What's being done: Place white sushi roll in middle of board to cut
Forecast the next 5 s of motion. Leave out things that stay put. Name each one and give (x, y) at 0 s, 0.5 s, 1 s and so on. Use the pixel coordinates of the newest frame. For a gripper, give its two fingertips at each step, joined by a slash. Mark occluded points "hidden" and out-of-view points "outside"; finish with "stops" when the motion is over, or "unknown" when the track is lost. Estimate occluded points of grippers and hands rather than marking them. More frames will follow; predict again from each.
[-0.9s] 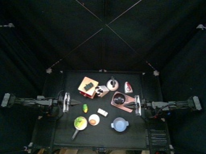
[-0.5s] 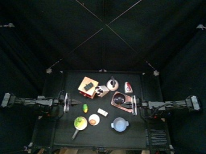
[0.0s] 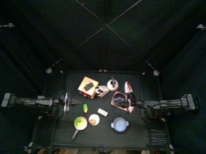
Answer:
right gripper: (116, 100)/(116, 107) (113, 99)/(112, 108) (112, 100)/(110, 109) (113, 101)/(109, 110) (112, 106)/(108, 114) (107, 108)/(104, 116) (105, 109)/(101, 116) (104, 109)/(101, 115) (103, 110)/(101, 114) stops

